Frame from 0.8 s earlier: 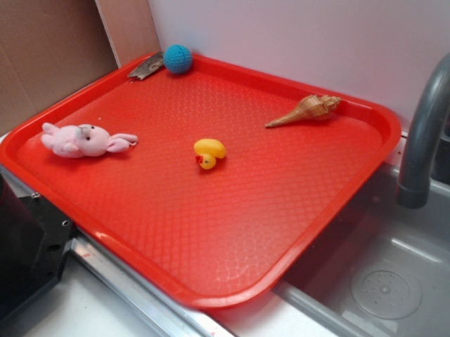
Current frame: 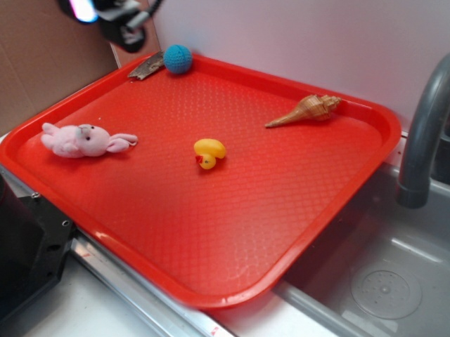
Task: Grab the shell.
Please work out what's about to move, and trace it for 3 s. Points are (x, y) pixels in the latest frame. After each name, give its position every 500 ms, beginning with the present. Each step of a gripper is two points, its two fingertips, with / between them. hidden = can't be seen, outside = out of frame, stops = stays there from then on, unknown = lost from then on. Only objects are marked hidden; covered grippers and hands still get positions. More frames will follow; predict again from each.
tan spiral seashell: (309, 110) (309, 110) (309, 110) (318, 108) (315, 110) (245, 72) (187, 32)
robot's right gripper: (99, 28)/(135, 49) (228, 65)/(261, 88) (285, 99)/(316, 125) (306, 107)/(337, 133) (303, 114)/(322, 128) (241, 91)/(262, 105) (111, 21)/(140, 25)

